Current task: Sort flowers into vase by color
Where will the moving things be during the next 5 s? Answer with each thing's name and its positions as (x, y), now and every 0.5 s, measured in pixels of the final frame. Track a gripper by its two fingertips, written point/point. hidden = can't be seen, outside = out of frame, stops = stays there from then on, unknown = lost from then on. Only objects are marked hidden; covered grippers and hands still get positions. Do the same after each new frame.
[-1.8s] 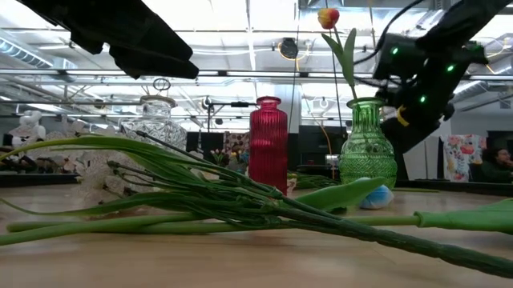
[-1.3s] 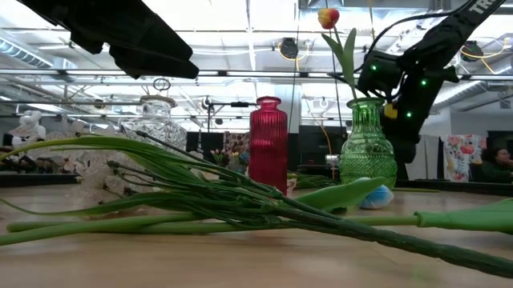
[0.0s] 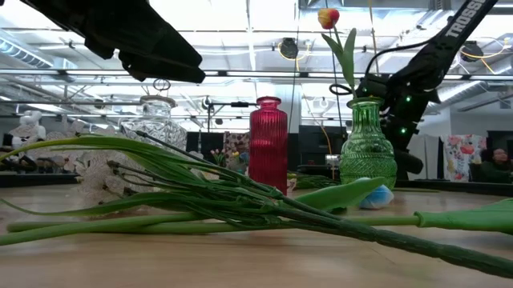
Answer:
pale pink blossom sprig: (292, 178) (292, 178) (292, 178) (292, 178) (292, 178) (292, 178) (292, 178) (292, 178) (292, 178) (294, 154) (297, 84)
robot's left gripper: (203, 77)/(198, 62) (203, 77)/(198, 63) (203, 77)/(198, 63) (204, 76)/(199, 61) (206, 72)/(201, 57) (206, 72)/(201, 57) (206, 72)/(201, 57) (208, 70)/(203, 54) (208, 69)/(203, 54) (208, 69)/(203, 54) (215, 54)/(211, 35)
robot's right gripper: (371, 192)/(368, 187) (369, 189)/(369, 189) (367, 183)/(367, 183) (357, 174)/(357, 173) (350, 186)/(349, 183) (352, 187)/(352, 187) (346, 184)/(345, 182) (348, 191)/(347, 189) (347, 190)/(347, 190) (348, 169)/(348, 169) (347, 108)/(347, 108)

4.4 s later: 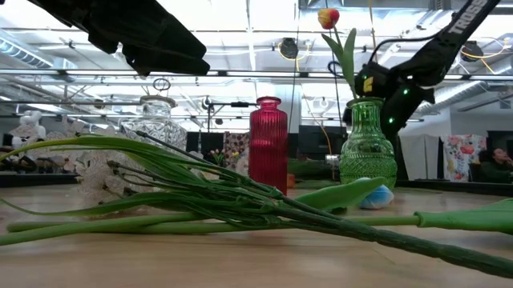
pale pink blossom sprig: (295, 167) (290, 102) (322, 10) hidden hidden hidden hidden hidden hidden hidden (268, 14)
robot's left gripper: (208, 69)/(203, 54) (212, 62)/(208, 44) (226, 26)/(227, 6) outside outside outside outside outside outside outside outside
robot's right gripper: (346, 173)/(346, 173) (345, 125)/(345, 125) (359, 49)/(359, 49) outside outside outside outside outside outside outside outside

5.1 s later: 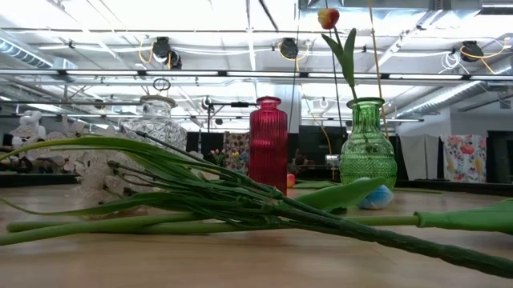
pale pink blossom sprig: (268, 14) (256, 40) (257, 43) (257, 46) (258, 49) (258, 52) (258, 54) (253, 54) (248, 53) stops
red ribbed glass vase: (268, 149) (269, 149) (273, 149) (276, 149) (274, 149) (272, 149) (269, 149) (263, 148) (257, 148) (253, 148) (251, 148)
robot's left gripper: outside outside (258, 6)/(258, 4) (258, 6)/(258, 4) (261, 14)/(261, 12) (263, 24)/(263, 22) (264, 26)/(264, 24) (259, 38)/(259, 37) (256, 45)/(256, 44) (257, 56)/(257, 55) (257, 58)/(257, 57)
robot's right gripper: outside outside outside outside outside outside outside (264, 27)/(265, 60) (261, 66)/(270, 74) (272, 67)/(280, 71) (278, 72)/(286, 75)

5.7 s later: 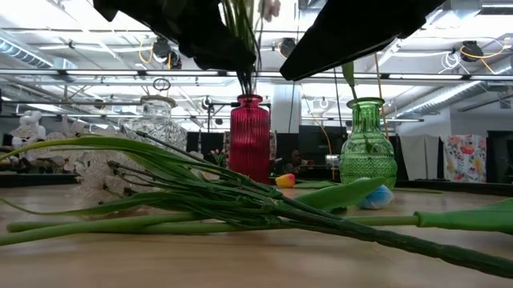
pale pink blossom sprig: (204, 192) (204, 192) (204, 192) (204, 192) (204, 192) (204, 194) (202, 194) (140, 162) (143, 40) hidden hidden
robot's left gripper: (251, 68)/(252, 60) (240, 62)/(238, 47) (214, 58)/(204, 39) (196, 44)/(180, 18) (193, 48)/(178, 26) (193, 49)/(178, 27) (193, 49)/(178, 28) (193, 48)/(179, 27) (203, 16)/outside outside outside
robot's right gripper: (283, 77)/(290, 79) (284, 77)/(291, 79) (287, 76)/(294, 78) (241, 22)/(255, 60) (212, 70)/(239, 112) (157, 155)/(200, 168) (176, 203)/(202, 201) (193, 190)/(194, 190) (231, 22)/(231, 23) outside outside

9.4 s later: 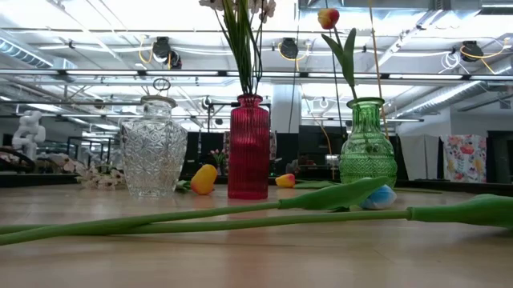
robot's left gripper: outside outside outside outside outside outside outside (207, 66)/(235, 55) (227, 86)/(254, 77) (234, 82)/(263, 74) (246, 66)/(264, 61)

